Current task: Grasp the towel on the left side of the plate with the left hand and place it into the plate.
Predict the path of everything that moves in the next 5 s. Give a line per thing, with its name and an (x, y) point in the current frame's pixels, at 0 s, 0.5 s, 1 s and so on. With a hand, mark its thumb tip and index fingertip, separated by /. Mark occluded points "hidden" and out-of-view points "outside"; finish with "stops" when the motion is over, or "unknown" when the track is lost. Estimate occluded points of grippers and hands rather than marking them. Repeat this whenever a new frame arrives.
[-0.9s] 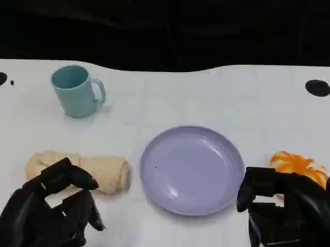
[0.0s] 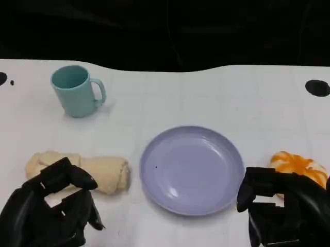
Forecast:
rolled beige towel: (78, 173) (78, 173) (78, 173) (78, 173) (76, 174) (73, 175) (77, 169) (89, 151) (131, 141) (166, 150) (179, 157)
left black robot hand: (102, 228)/(96, 186) (108, 208)/(104, 168) (101, 199)/(94, 142) (95, 199)/(102, 138) (91, 196)/(103, 142) (88, 193)/(100, 151) (91, 184)/(103, 149) (103, 170)/(114, 131) (141, 162)/(155, 121) (173, 168)/(189, 132) (183, 172)/(202, 139)
right black robot hand: (255, 245)/(240, 210) (254, 246)/(239, 211) (253, 245)/(238, 211) (254, 246)/(238, 212) (254, 246)/(238, 213) (253, 246)/(238, 215) (253, 246)/(238, 217) (253, 246)/(237, 217) (252, 246)/(237, 218) (253, 246)/(237, 216) (253, 246)/(238, 215)

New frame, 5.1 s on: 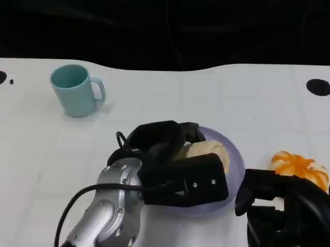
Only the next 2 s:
rolled beige towel: (180, 158) (188, 158) stops
left black robot hand: (184, 172)/(204, 140) (188, 173)/(204, 131) (173, 168)/(184, 116) (148, 176)/(152, 127) (122, 187)/(119, 145)
right black robot hand: (254, 246)/(239, 215) (262, 246)/(246, 210) (264, 245)/(248, 208) (264, 246)/(249, 213) (263, 246)/(249, 221)

